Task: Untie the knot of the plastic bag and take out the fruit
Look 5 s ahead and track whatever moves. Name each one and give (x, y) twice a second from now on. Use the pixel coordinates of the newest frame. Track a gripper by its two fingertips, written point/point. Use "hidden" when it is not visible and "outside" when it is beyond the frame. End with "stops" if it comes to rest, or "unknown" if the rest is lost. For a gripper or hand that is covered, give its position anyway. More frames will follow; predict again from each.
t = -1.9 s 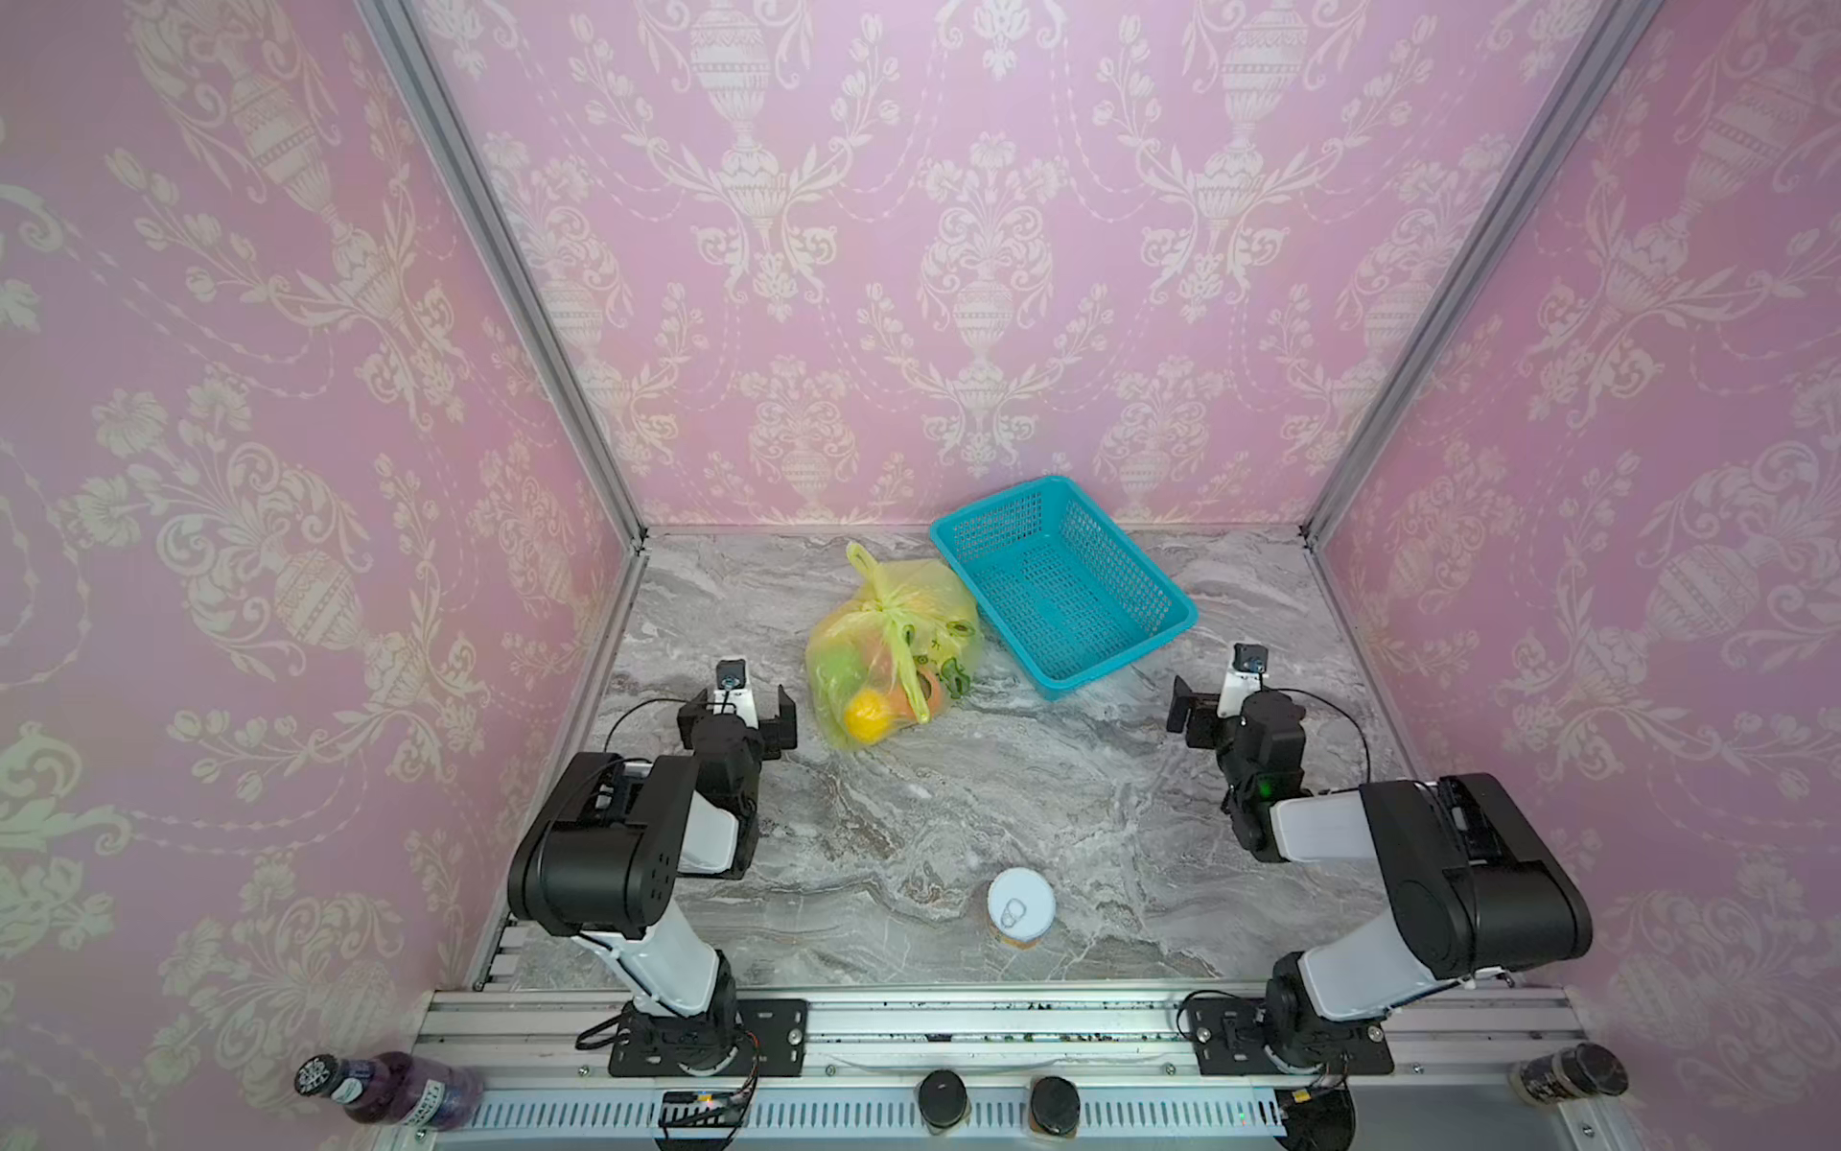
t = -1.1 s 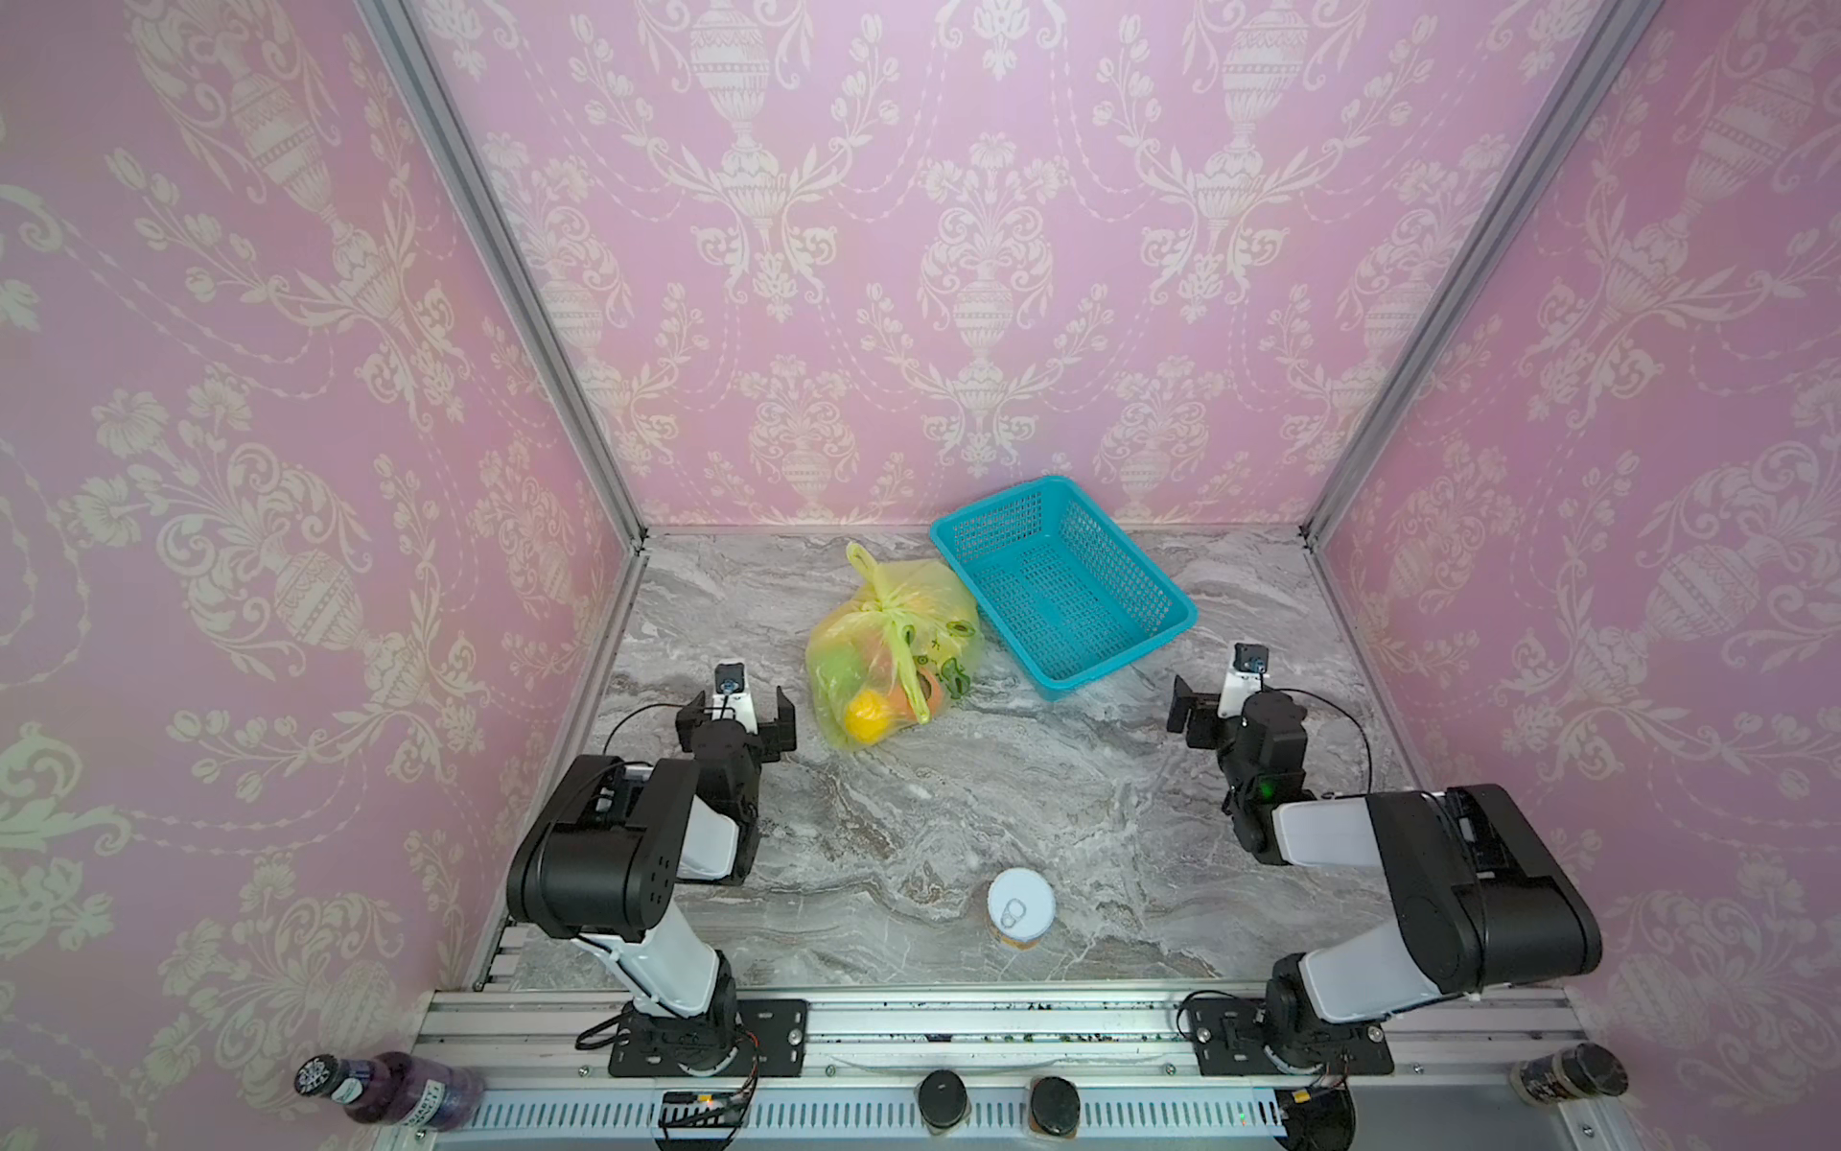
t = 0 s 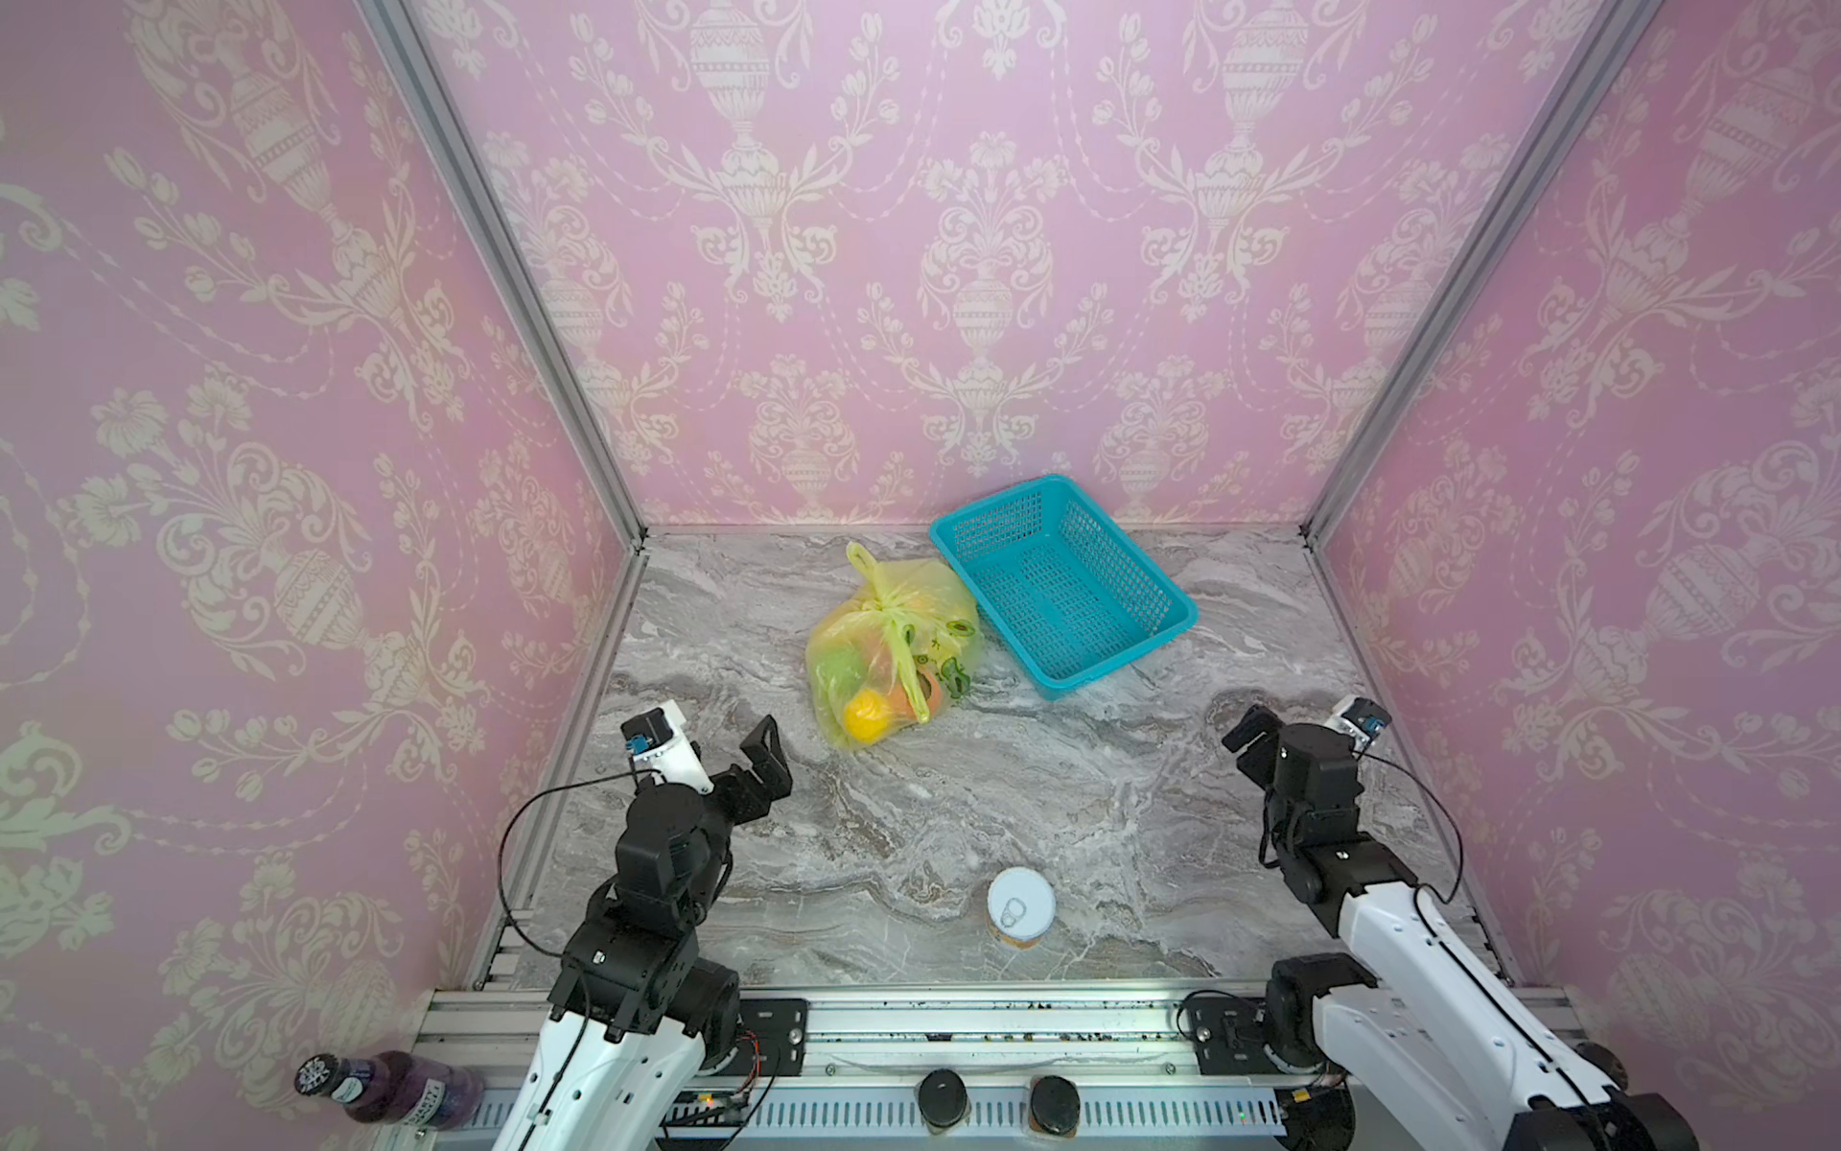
yellow plastic bag: (892, 650) (892, 650) (892, 650) (892, 650) (892, 650) (888, 660) (878, 715) (869, 771) (856, 782) stops
small yellow mango: (920, 607) (920, 607) (920, 607) (920, 607) (920, 607) (914, 616) (900, 666) (886, 716) stops
orange fruit: (912, 696) (912, 696) (912, 696) (914, 695) (917, 694) (914, 700) (904, 754) (895, 809) (880, 824) stops
round yellow fruit: (866, 716) (866, 716) (866, 716) (866, 716) (866, 716) (862, 726) (850, 785) (837, 843) (822, 856) stops
red fruit: (877, 659) (877, 659) (877, 659) hidden hidden hidden hidden (869, 760) stops
robot's left gripper: (699, 747)/(772, 721) (686, 746)/(758, 708) (781, 733)/(842, 717) (814, 661)/(871, 648) (857, 655)/(883, 650) (863, 660)/(865, 659) (849, 728)/(851, 728) (812, 771)/(814, 771) (799, 777)/(801, 777) stops
robot's right gripper: (1253, 709)/(1316, 759) (1259, 697)/(1315, 744) (1125, 722)/(1178, 732) (1081, 719)/(1138, 719) (1090, 712)/(1151, 712) (1082, 717)/(1140, 716) (959, 721)/(1015, 705) (869, 694)/(927, 677) (882, 695)/(884, 695) (931, 709)/(958, 700) (840, 716)/(898, 694)

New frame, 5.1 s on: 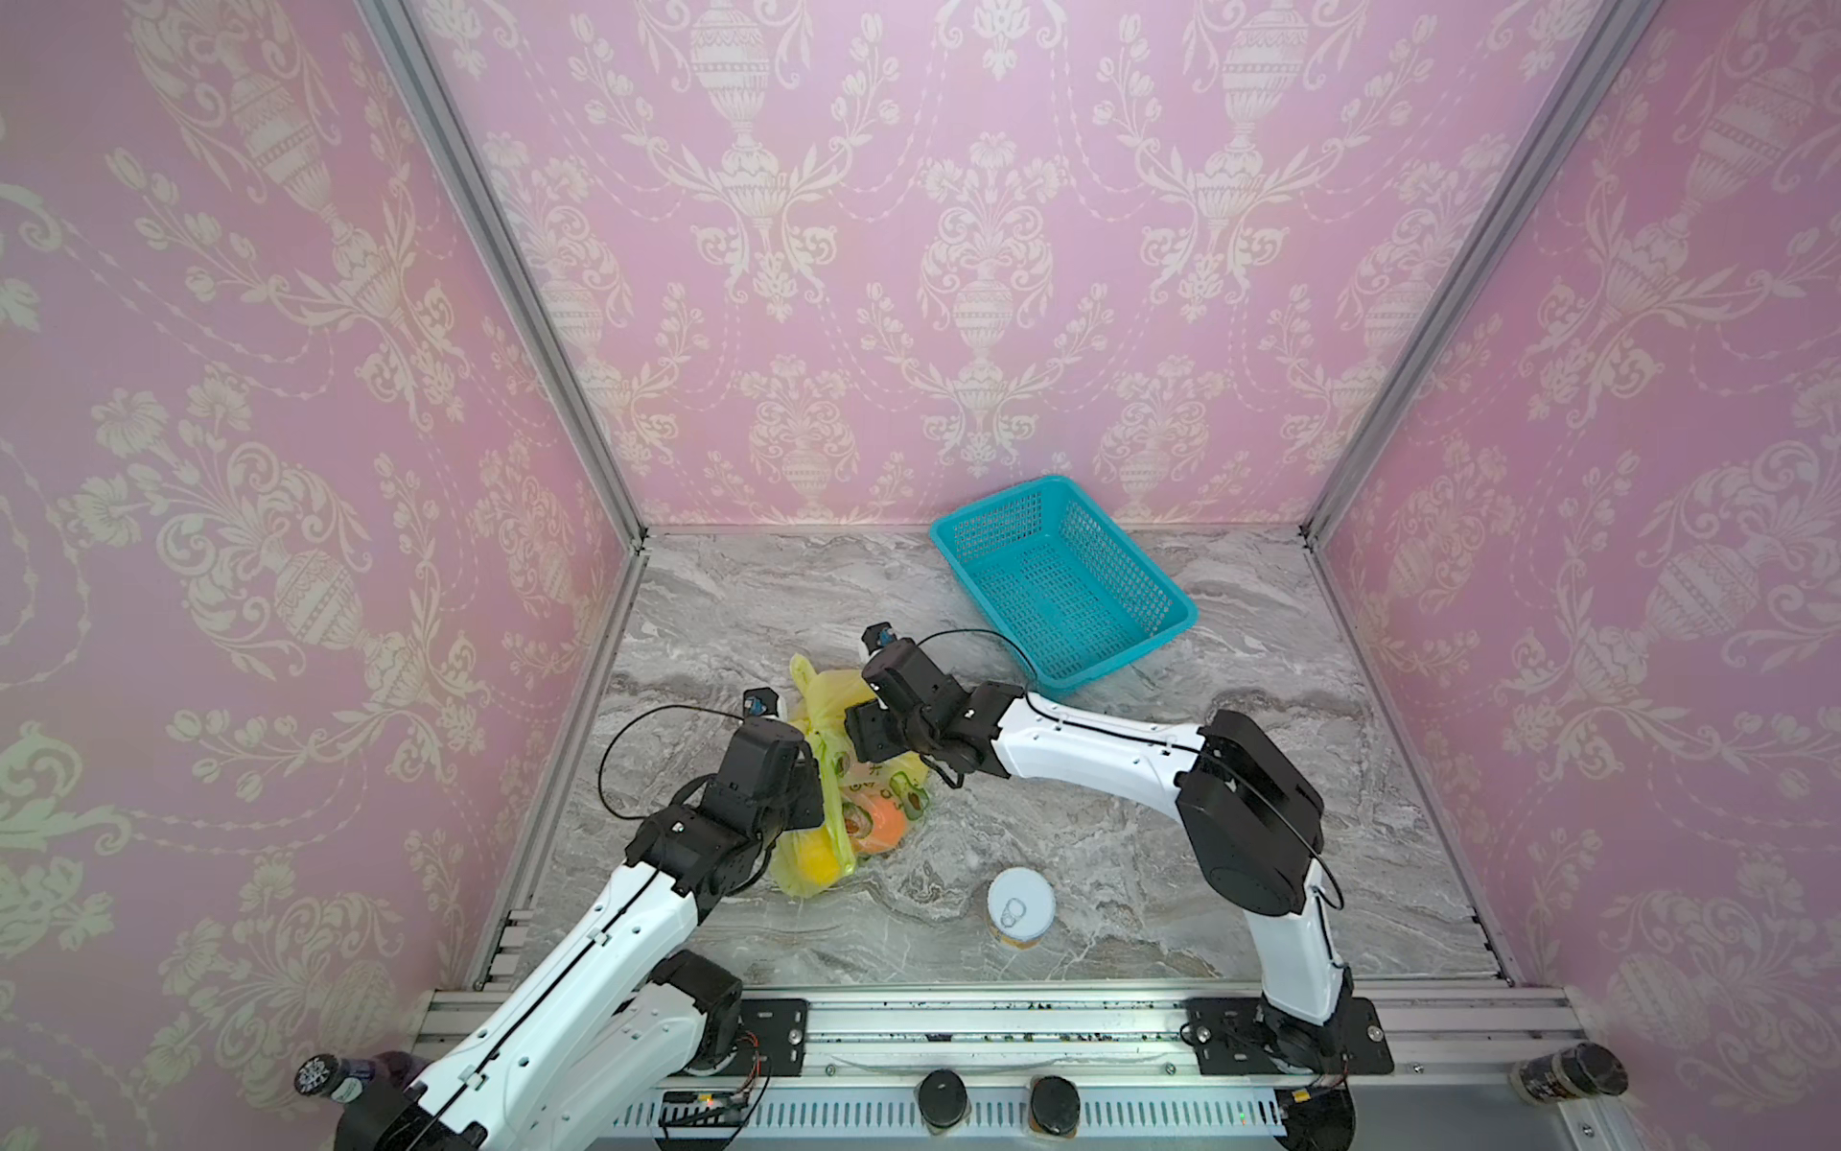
yellow plastic bag: (854, 783) (854, 783) (854, 783) (854, 783) (869, 777) (883, 780) stops
small yellow mango: (874, 716) (874, 716) (874, 716) (874, 716) (895, 725) (909, 728) stops
red fruit: (857, 768) (857, 768) (857, 768) (857, 768) (869, 774) (886, 777) stops
robot's right gripper: (847, 724)/(893, 707) (907, 717)/(908, 717) (848, 684)/(917, 659) (883, 688)/(885, 688) (934, 682)/(935, 682) (997, 719)/(998, 718) (1019, 724)/(1021, 724) (1019, 726)/(1047, 721) (911, 729)/(974, 699) (943, 736)/(946, 735) (1012, 728)/(1014, 727)

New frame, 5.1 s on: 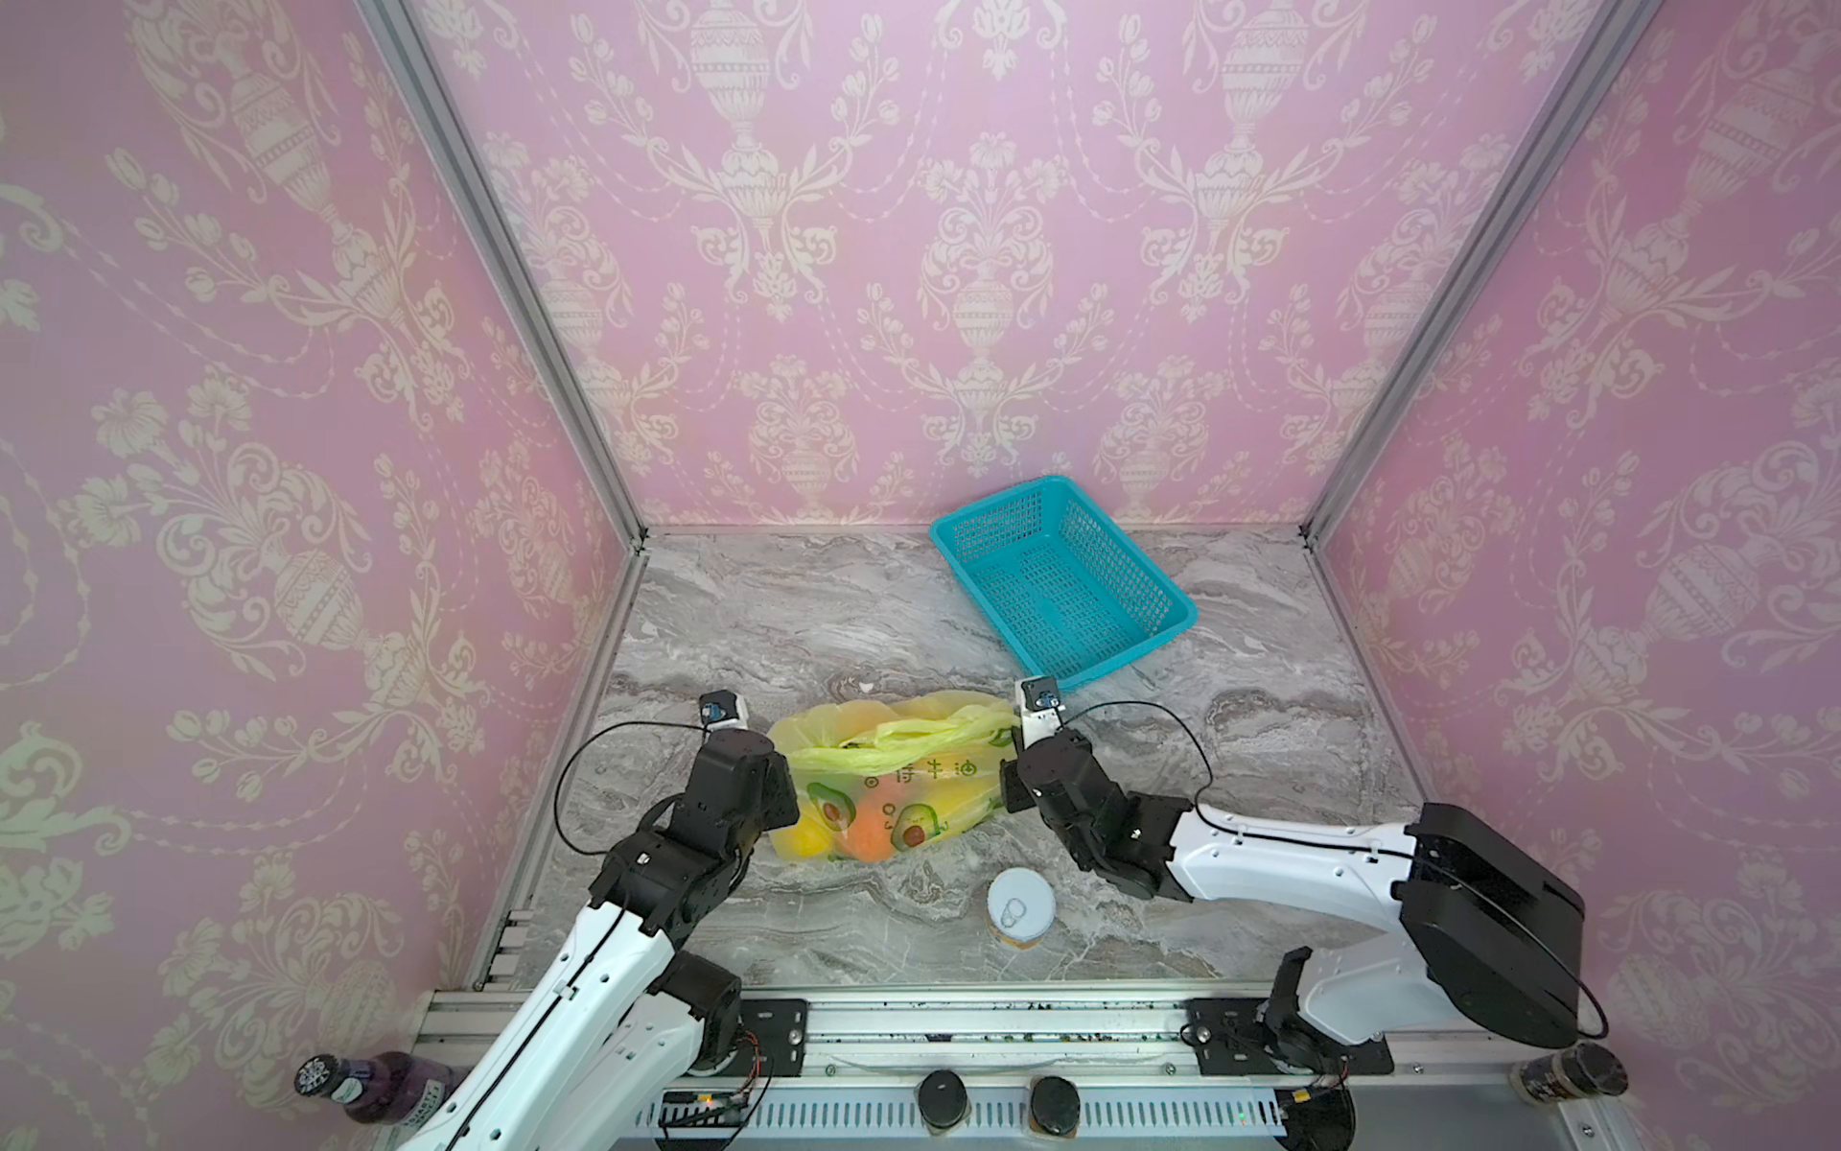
long yellow mango: (958, 797) (961, 800) (964, 803) (967, 803) (971, 803) (972, 803) (972, 804) (971, 809) (955, 811) (931, 795) (914, 749)
orange fruit: (869, 834) (872, 834) (874, 834) (883, 834) (890, 834) (892, 834) (892, 835) (895, 837) (880, 830) (853, 809) (846, 791)
round yellow fruit: (808, 834) (811, 834) (817, 837) (828, 840) hidden hidden hidden (839, 846) (820, 832) (788, 807) (778, 808)
robot's left gripper: (763, 768)/(765, 768) (756, 769)/(765, 767) (720, 766)/(783, 752) (816, 748)/(887, 766) (823, 717)/(902, 741) (847, 708)/(924, 737) (876, 726)/(893, 733) (879, 706)/(881, 706) (854, 700)/(856, 700) (788, 618)/(790, 618) (755, 714)/(763, 713)
robot's right gripper: (1015, 730)/(1017, 730) (1022, 731)/(1023, 731) (1024, 734)/(1025, 734) (1028, 728)/(1030, 727) (1032, 725)/(1034, 725) (1030, 726)/(1031, 726) (1029, 724)/(1034, 723) (958, 743)/(1028, 701) (957, 695)/(960, 693) (1006, 579)/(1008, 579) (983, 615)/(985, 614)

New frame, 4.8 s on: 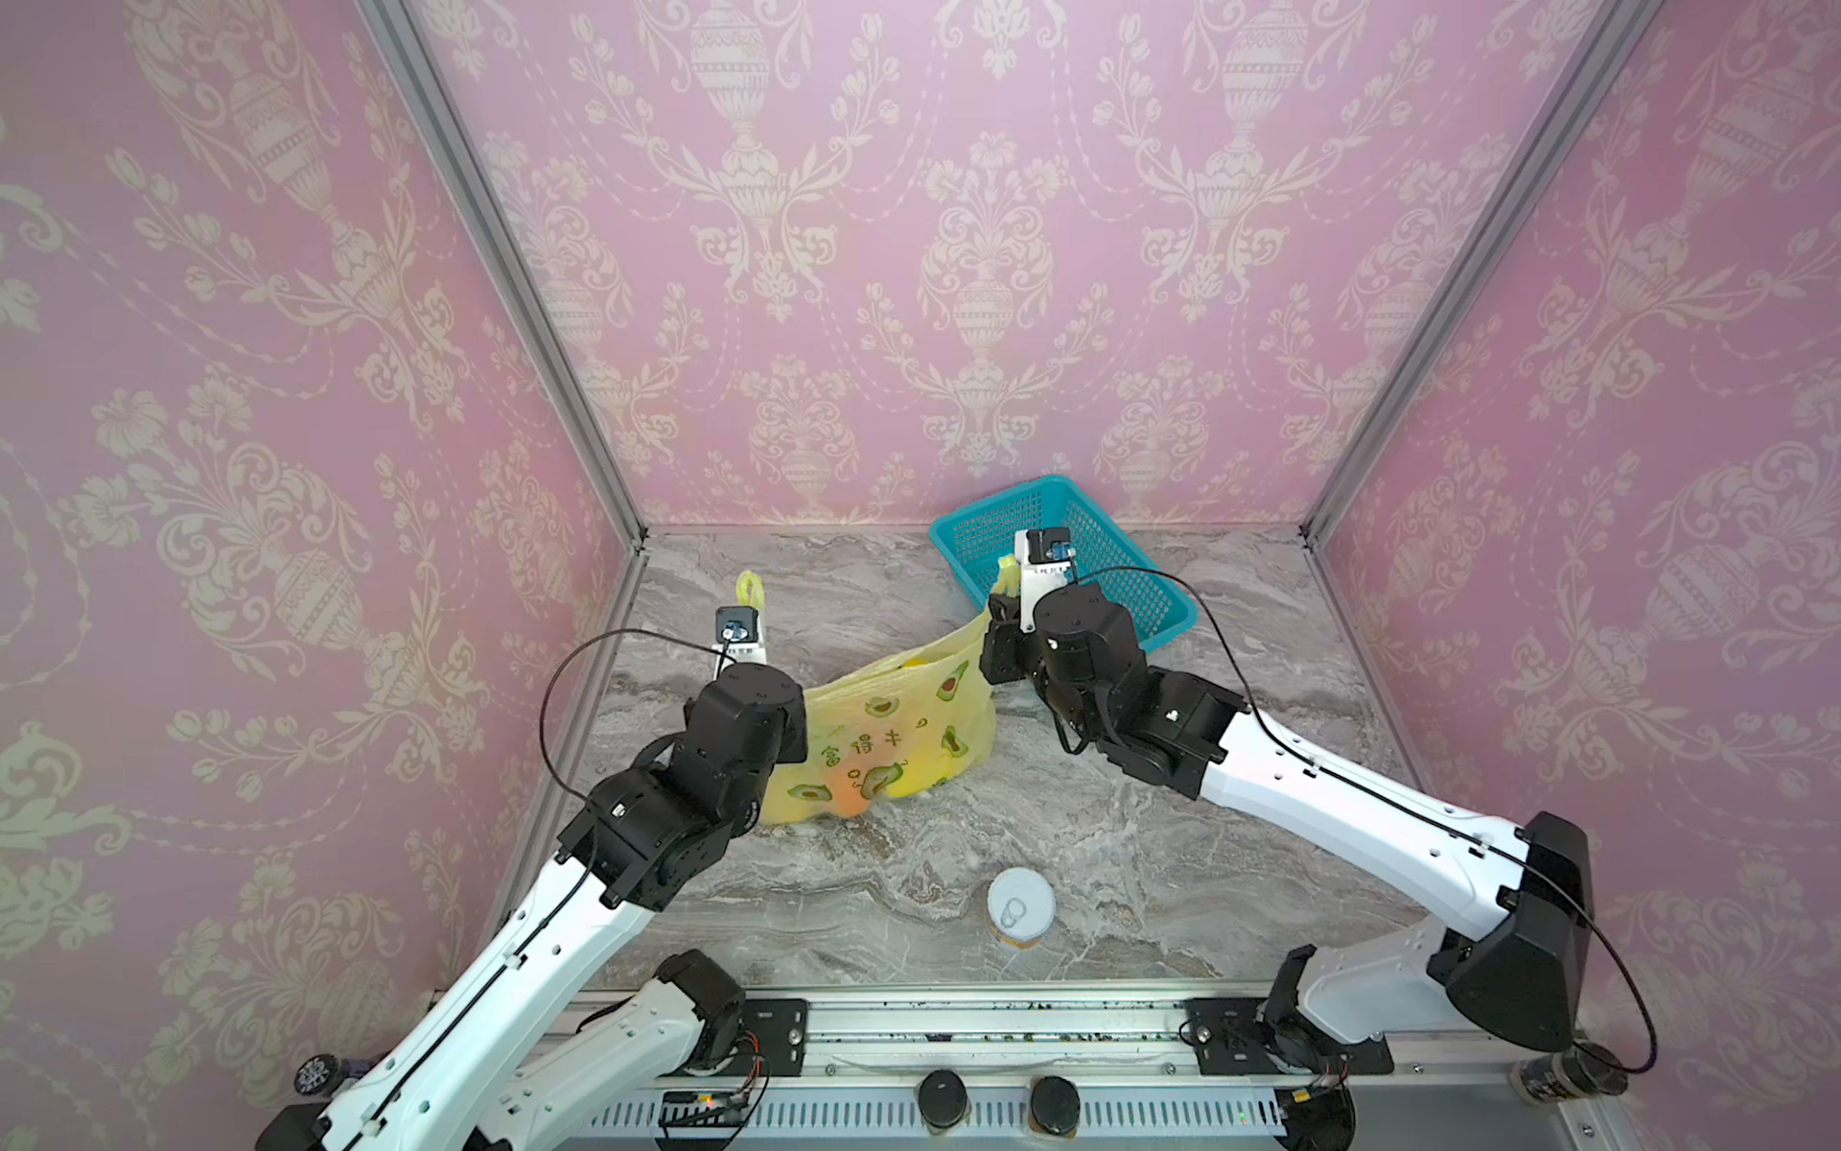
yellow plastic bag: (874, 734) (872, 760) (873, 765) (874, 768) (874, 768) (874, 768) (886, 740) (866, 645) (852, 690) (846, 715) (845, 725)
long yellow mango: (920, 771) (903, 716) (912, 722) (918, 725) (918, 729) (918, 731) (895, 737) (883, 662) (885, 701) (889, 725) (892, 742)
round yellow fruit: (779, 800) (777, 820) (777, 820) (777, 820) (777, 820) (777, 820) (800, 811) (794, 693) (774, 746) (767, 775) (765, 786)
red fruit: (872, 757) (886, 765) (895, 769) (900, 771) (900, 771) (900, 771) (903, 768) (866, 630) hidden hidden hidden
robot's left gripper: (764, 681)/(767, 681) (722, 663)/(794, 659) (847, 548)/(902, 573) (871, 663)/(917, 707) (873, 672)/(917, 715) (884, 688)/(902, 706) (864, 588)/(866, 589) (820, 550)/(822, 551) (813, 627)/(816, 628) (816, 676)/(818, 677) (797, 677)/(800, 678)
robot's right gripper: (992, 598)/(994, 597) (992, 625)/(994, 625) (1010, 647)/(1012, 646) (1008, 648)/(1010, 648) (999, 646)/(1001, 646) (1001, 648)/(1003, 648) (991, 668)/(1000, 666) (951, 693)/(1015, 676) (958, 684)/(974, 680) (986, 677)/(1014, 666) (944, 704)/(981, 678)

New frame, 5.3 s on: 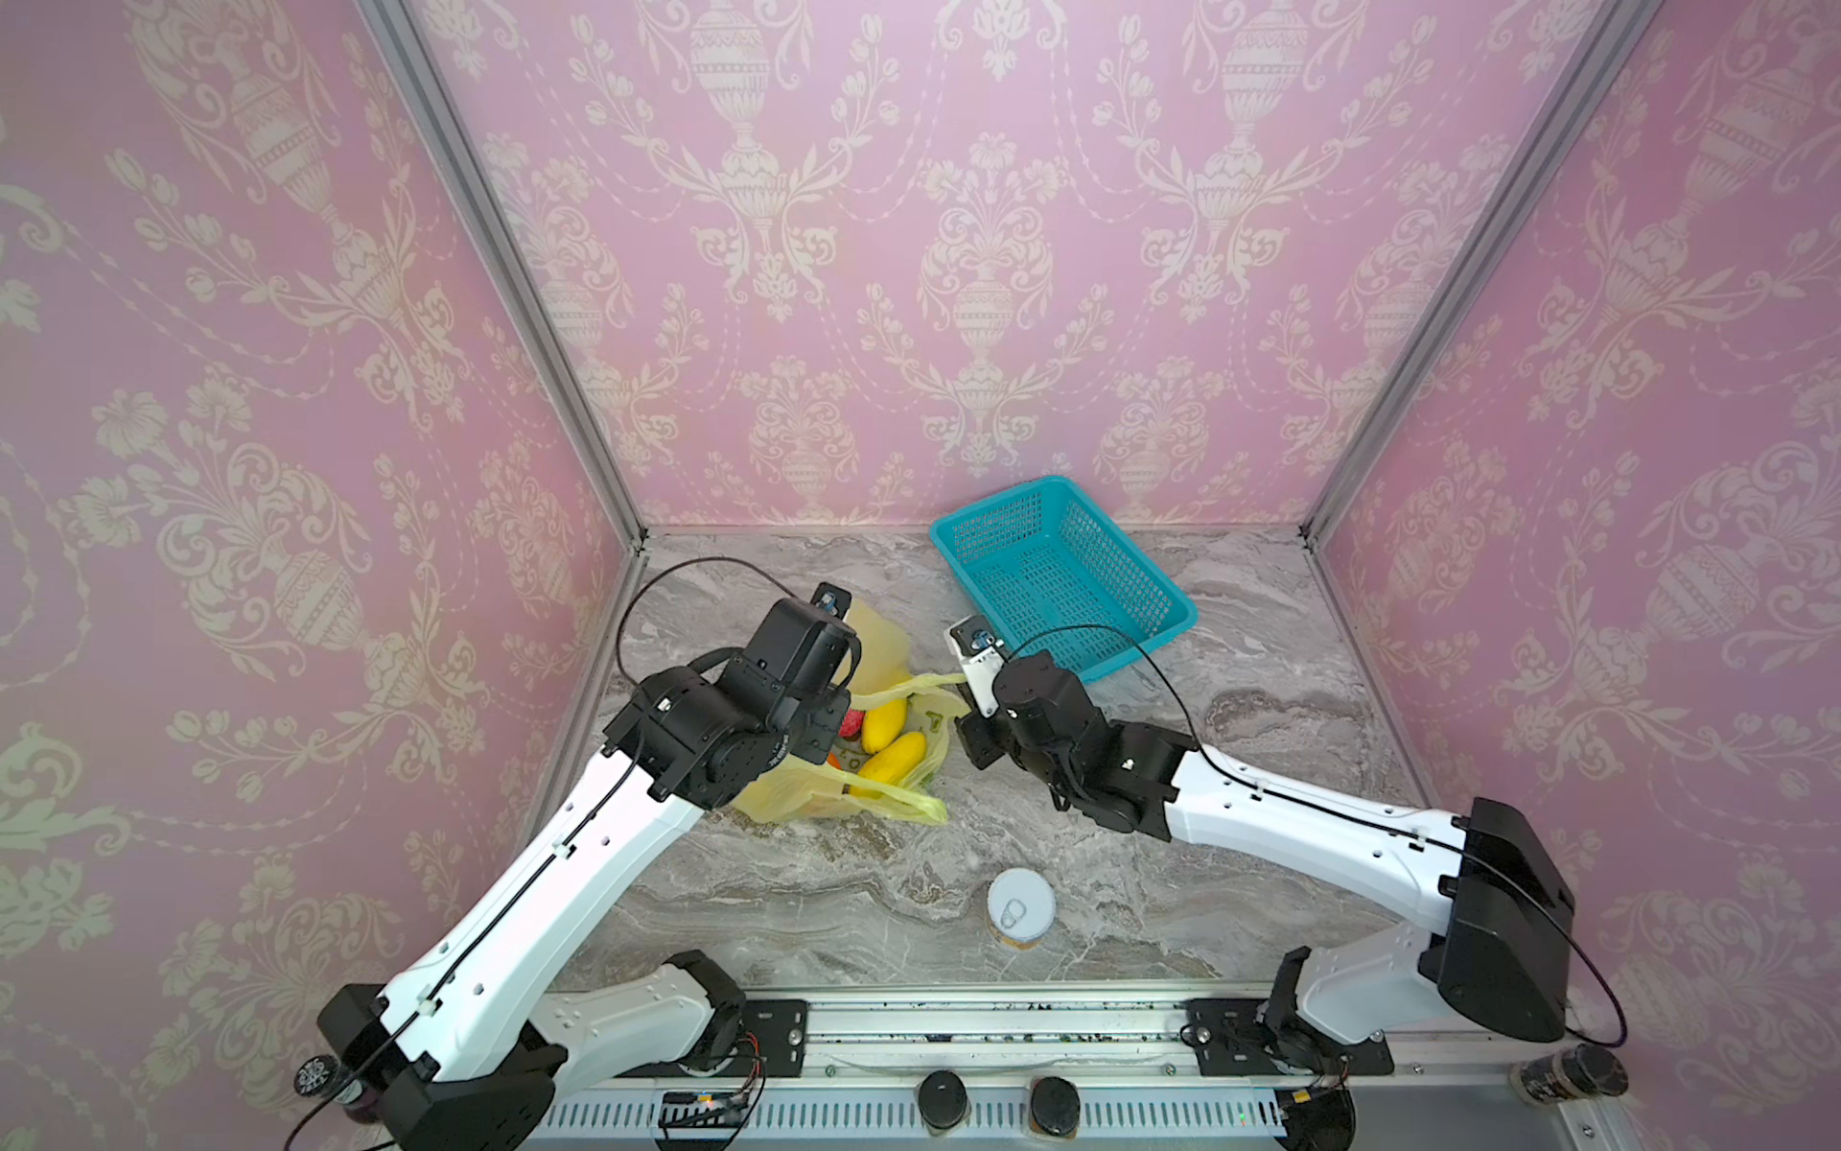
yellow plastic bag: (843, 734) (866, 757) stops
long yellow mango: (892, 760) (881, 793) (897, 806) (896, 809) (895, 811) (895, 811) (895, 811) (895, 808) (896, 802) (900, 799) (951, 771)
small yellow mango: (883, 722) (905, 741) (915, 754) (915, 754) (915, 754) (915, 753) (917, 751) (926, 740) (931, 732) (928, 736) (921, 746)
robot's left gripper: (804, 693)/(807, 694) (832, 737)/(835, 738) (808, 737)/(810, 738) stops
robot's right gripper: (958, 682)/(960, 681) (1026, 707)/(1058, 695) (976, 782)/(1026, 741) (922, 833)/(930, 823) (880, 835)/(899, 809) (887, 827)/(911, 793) (865, 838)/(900, 780) (875, 832)/(908, 776) (895, 800)/(902, 789) (877, 804)/(886, 790) (929, 798)/(938, 783)

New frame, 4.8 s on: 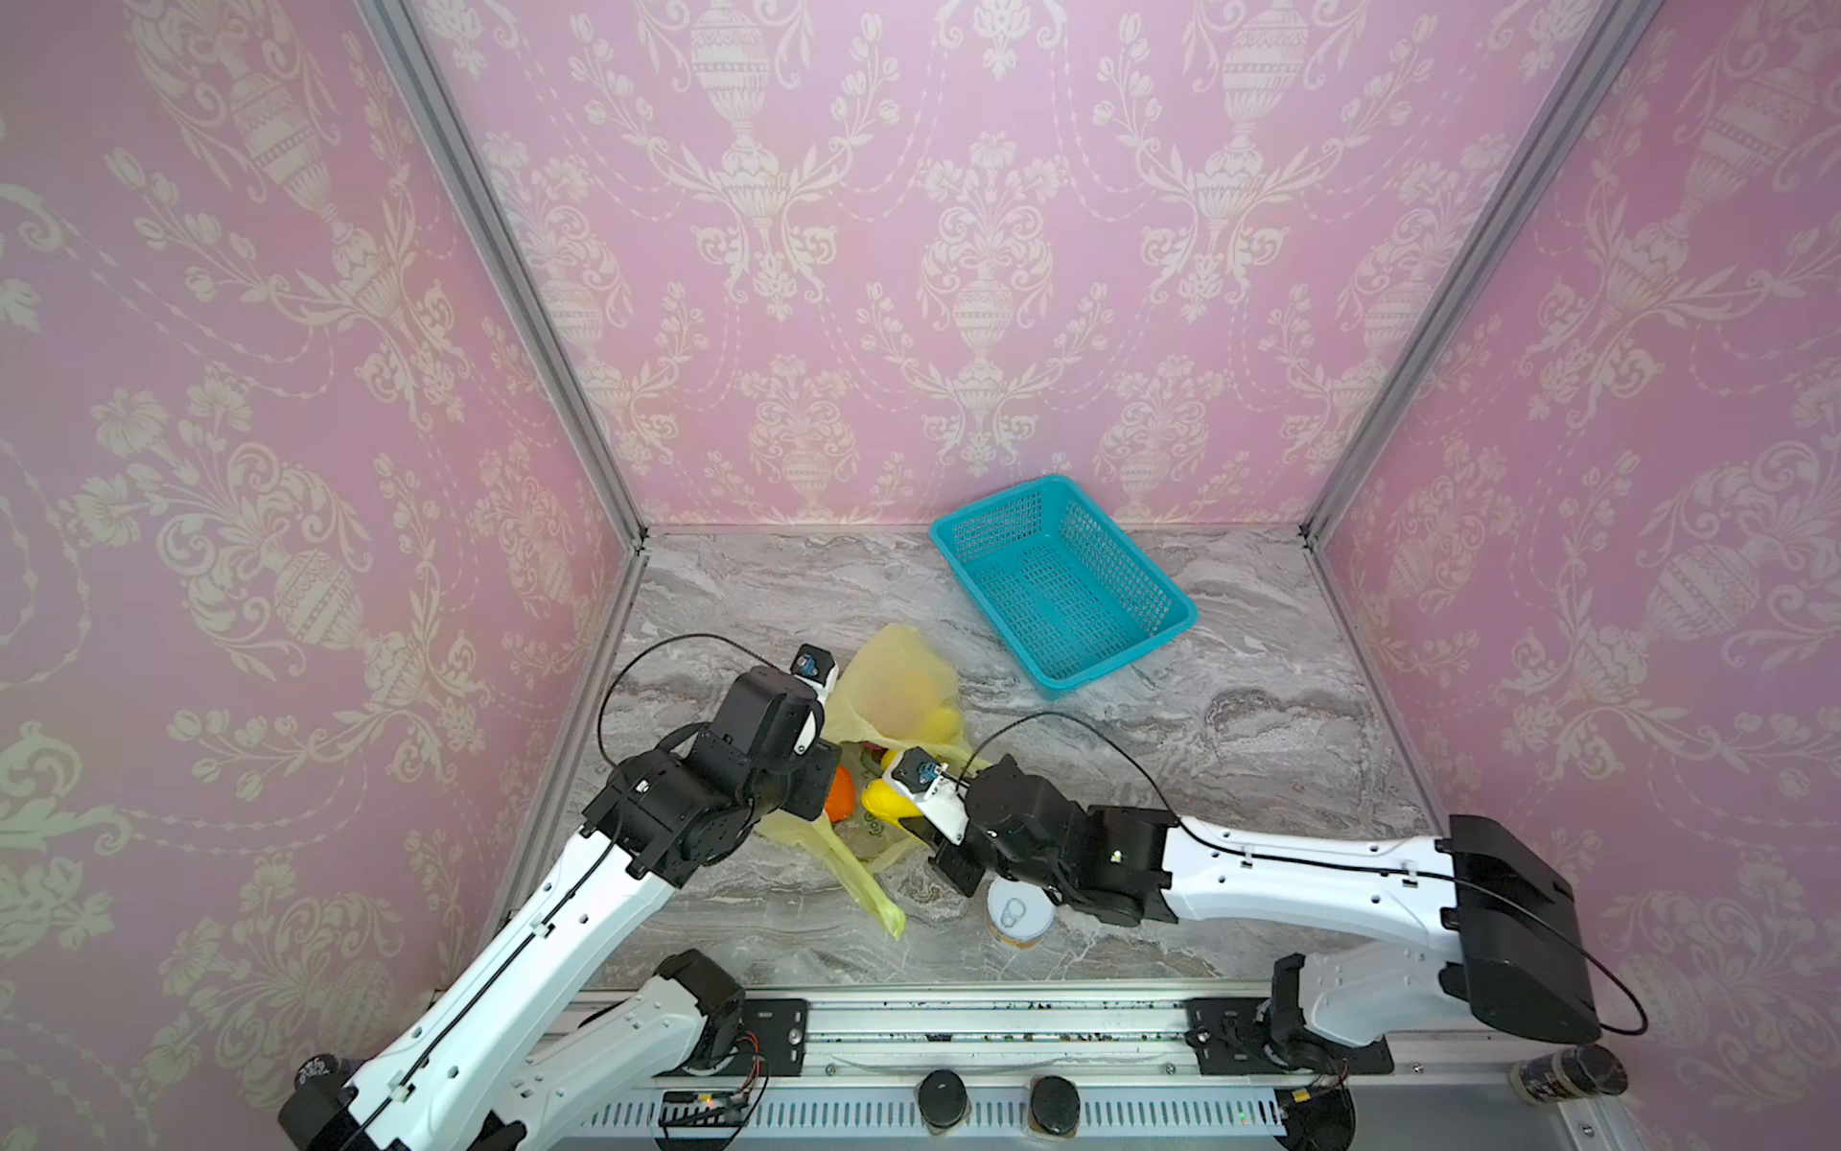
teal plastic basket: (1062, 584) (1062, 584) (1062, 584) (1062, 587) (1071, 609) (1083, 642) (1080, 644) (1087, 655) (1097, 665) stops
long yellow mango: (903, 803) (1018, 720) (1087, 628) (1087, 623) (1088, 666) (1088, 712) (1113, 702) (1129, 710) (1127, 715) (1115, 712) (1108, 711)
robot's right gripper: (901, 823)/(910, 808) (1016, 723)/(1027, 712) (1080, 629)/(1094, 629) (1077, 603)/(1090, 604) (1096, 657)/(1110, 659) (1068, 708)/(1081, 708) (1127, 679)/(1140, 682) (1128, 696)/(1152, 707) (1139, 686)/(1183, 709) (1082, 657)/(1110, 665) (1087, 677)/(1108, 681)

